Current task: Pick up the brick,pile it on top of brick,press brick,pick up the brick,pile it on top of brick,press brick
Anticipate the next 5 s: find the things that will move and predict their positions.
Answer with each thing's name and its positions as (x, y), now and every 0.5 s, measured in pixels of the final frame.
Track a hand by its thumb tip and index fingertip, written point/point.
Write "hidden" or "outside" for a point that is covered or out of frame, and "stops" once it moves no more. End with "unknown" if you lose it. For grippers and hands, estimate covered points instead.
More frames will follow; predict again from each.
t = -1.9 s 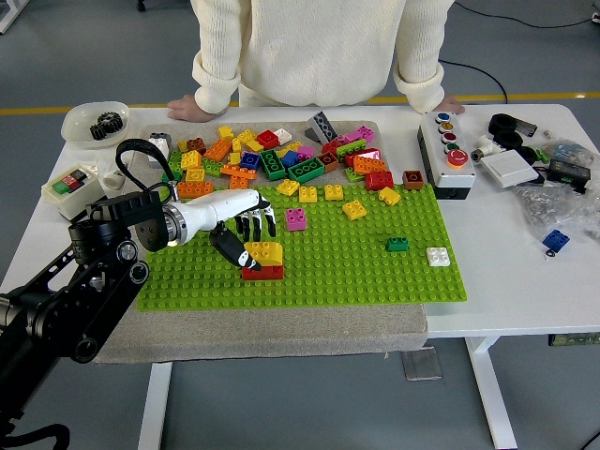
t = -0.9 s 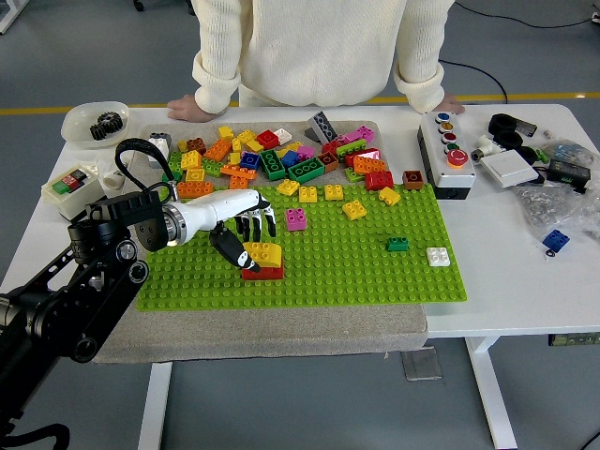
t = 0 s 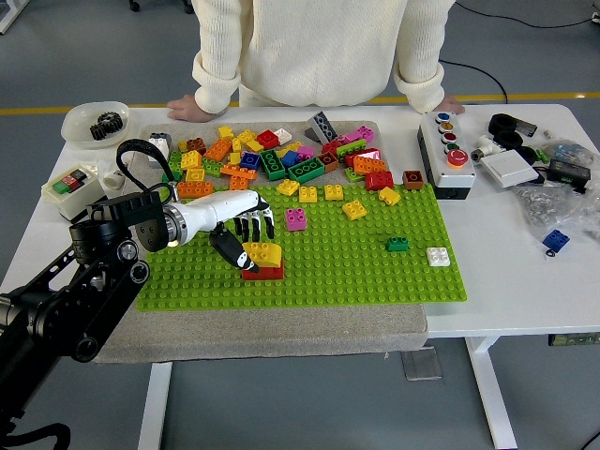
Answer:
white and black robot hand: (258, 271)/(271, 238) (257, 271)/(270, 238) (258, 271)/(270, 238) (261, 271)/(271, 239) (268, 270)/(271, 240) (272, 269)/(271, 240) (272, 268)/(271, 239) (274, 265)/(272, 235) (275, 261)/(272, 232) (275, 258)/(273, 227) (276, 259)/(278, 224)

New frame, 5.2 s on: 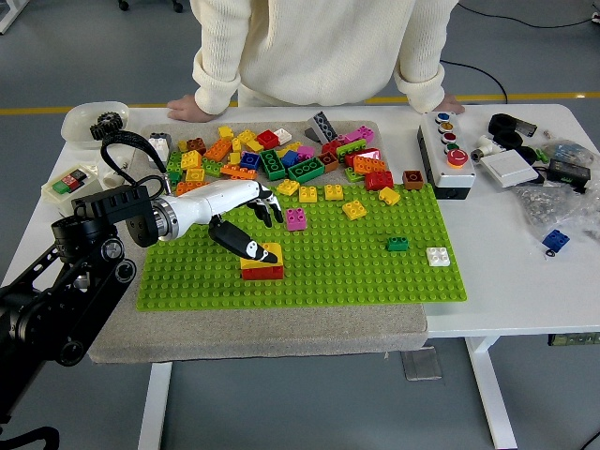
white and black robot hand: (277, 260)/(281, 222) (275, 259)/(287, 207) (273, 263)/(291, 203) (273, 272)/(297, 205) (271, 273)/(297, 205) (268, 272)/(296, 204) (268, 270)/(295, 201) (266, 267)/(294, 200) (265, 266)/(294, 199) (265, 268)/(296, 203) (262, 271)/(295, 207)

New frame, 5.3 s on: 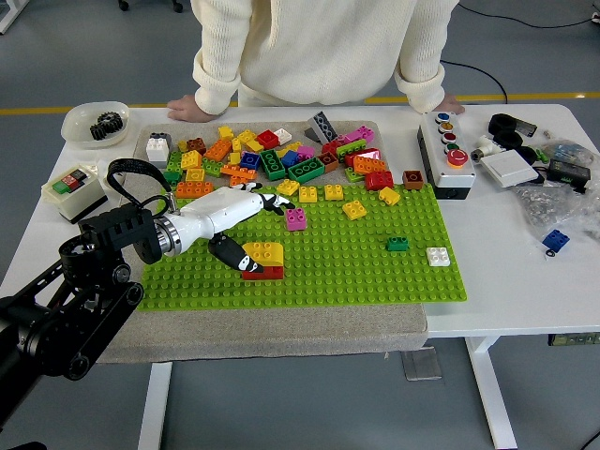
white and black robot hand: (262, 270)/(294, 206) (262, 268)/(293, 205) (261, 269)/(292, 207) (261, 269)/(292, 207) (261, 269)/(292, 208) (261, 271)/(292, 211) (263, 261)/(292, 200) (268, 249)/(284, 191) (265, 229)/(264, 182) (258, 224)/(250, 185) (259, 238)/(249, 203)
human hand on the left: (169, 115)/(168, 105) (169, 115)/(168, 105) (169, 115)/(168, 105) (176, 111)/(183, 110) outside (212, 109)/(203, 113) (259, 94)/(251, 103) (283, 82)/(277, 94) (254, 58)/(246, 67) outside outside
human hand on the right: (463, 111)/(457, 101) (463, 111)/(457, 101) (463, 111)/(457, 101) (463, 111)/(455, 104) (319, 24)/(316, 28) (280, 8)/(281, 16) (296, 69)/(298, 76) (313, 99)/(316, 106) (336, 75)/(343, 84) outside outside

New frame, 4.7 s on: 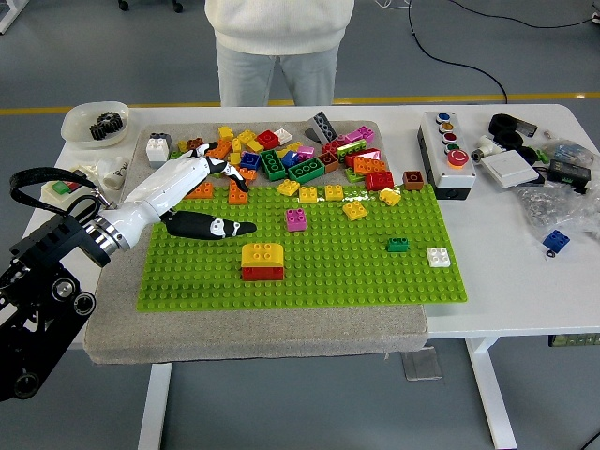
white and black robot hand: (256, 228)/(247, 190) (261, 245)/(251, 211) (269, 261)/(262, 224) (275, 276)/(268, 237) (276, 279)/(268, 243) (272, 283)/(264, 247) (271, 285)/(263, 249) (272, 286)/(264, 249) (273, 286)/(264, 250) stops

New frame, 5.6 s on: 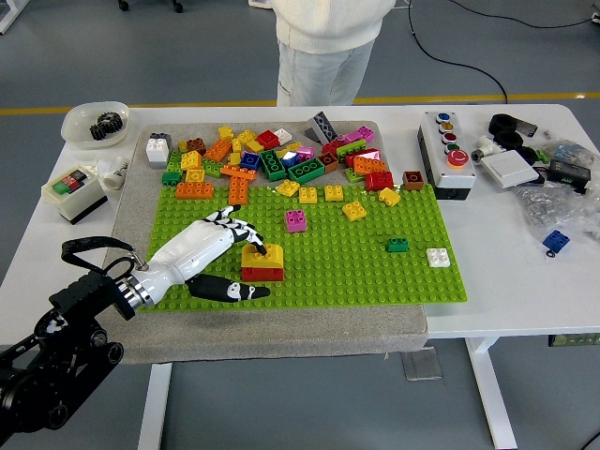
pink square brick: (295, 219) (295, 219) (295, 219) (295, 219) (295, 219) (295, 219) (295, 219) (293, 216) (252, 219) (226, 223) (226, 222)
white and black robot hand: (270, 292)/(264, 253) (268, 292)/(263, 253) (267, 294)/(264, 254) (267, 283)/(262, 244) (264, 264)/(258, 228) (257, 243)/(250, 206) (250, 232)/(240, 192) (239, 218)/(228, 167) (225, 208)/(217, 139) (210, 204)/(212, 135) (196, 202)/(210, 140)
human hand on the right: outside outside outside outside outside outside outside (301, 166)/(305, 187) (255, 207)/(252, 229) (243, 193)/(240, 217) (260, 167)/(261, 194)

